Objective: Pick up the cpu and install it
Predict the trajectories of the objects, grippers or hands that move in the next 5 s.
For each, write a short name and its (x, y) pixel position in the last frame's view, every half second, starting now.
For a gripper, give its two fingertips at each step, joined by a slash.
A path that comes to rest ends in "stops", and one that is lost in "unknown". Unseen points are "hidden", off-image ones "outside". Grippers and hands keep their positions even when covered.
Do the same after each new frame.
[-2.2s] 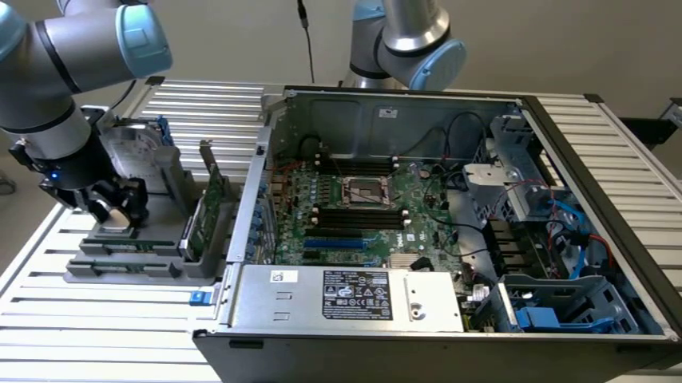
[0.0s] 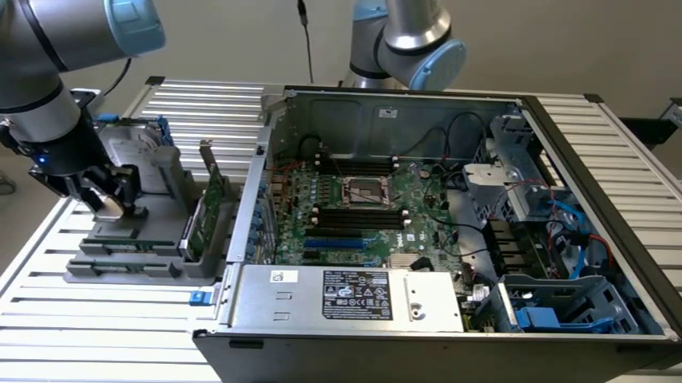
silver CPU chip: (109, 211) (102, 201) (96, 191) (90, 181) (85, 170) (82, 159) (89, 151) (97, 142) (108, 134) (118, 126) (129, 119)
gripper: (129, 212)/(100, 210) (124, 203)/(95, 201) (118, 194)/(88, 192) (112, 183)/(81, 181) (107, 172)/(75, 170) (107, 161)/(74, 158) (114, 152)/(79, 148) (123, 144)/(88, 140) (134, 137)/(98, 133) (146, 131)/(109, 126) (156, 125)/(119, 119)

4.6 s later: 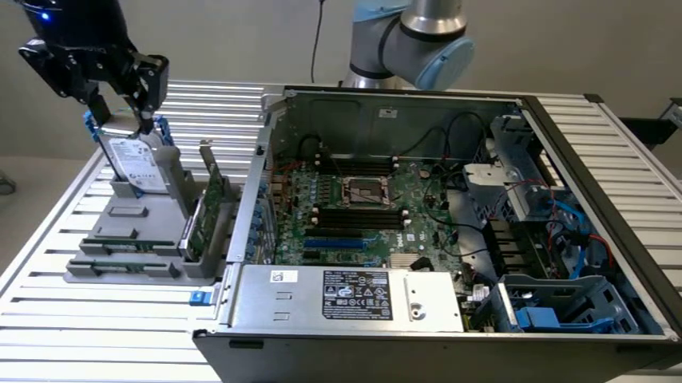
silver CPU chip: (120, 124) (131, 118) (142, 112) (157, 108) (173, 104) (191, 102) (211, 100) (230, 98) (249, 97) (270, 97) (289, 97)
gripper: (148, 130)/(111, 124) (158, 124)/(121, 118) (168, 119)/(130, 112) (183, 115)/(144, 107) (199, 111)/(160, 103) (217, 109)/(178, 100) (235, 107)/(196, 98) (254, 106)/(215, 97) (273, 106)/(234, 97) (291, 106)/(253, 97) (310, 106)/(272, 97)

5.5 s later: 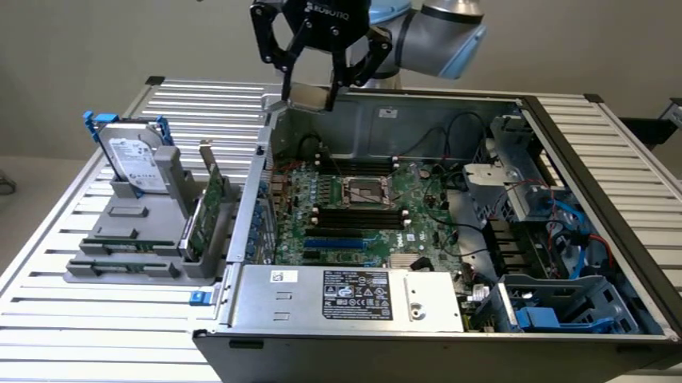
silver CPU chip: (308, 98) (328, 98) (348, 99) (355, 101) (361, 103) (367, 103) (371, 105) (372, 107) (374, 108) stops
gripper: (329, 107)/(291, 98) (348, 107)/(311, 98) (366, 108)/(329, 99) (371, 111)/(335, 102) (377, 111)/(341, 103) (383, 111)/(347, 104) (387, 113)/(351, 107) (388, 115)/(353, 110) (389, 117)/(355, 112) stops

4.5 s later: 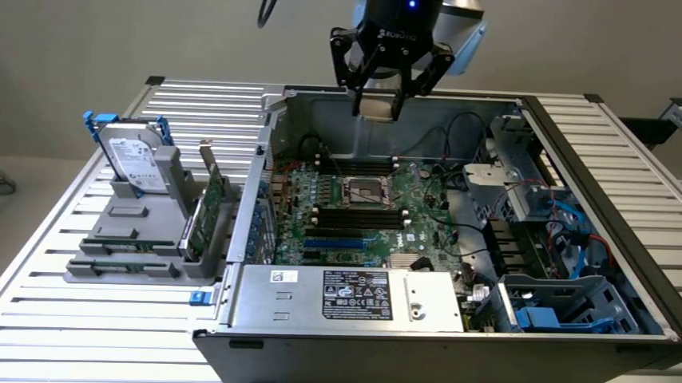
silver CPU chip: (376, 110) (376, 112) (376, 115) (376, 119) (376, 123) (376, 128) (375, 133) (375, 137) (374, 140) (374, 143) (373, 147)
gripper: (391, 117)/(358, 113) (391, 119)/(358, 115) (391, 121)/(359, 117) (390, 124)/(359, 120) (390, 128)/(359, 124) (390, 135)/(360, 132) (389, 138)/(360, 136) (389, 142)/(360, 139) (389, 145)/(360, 142) (388, 148)/(360, 145) (387, 151)/(359, 148)

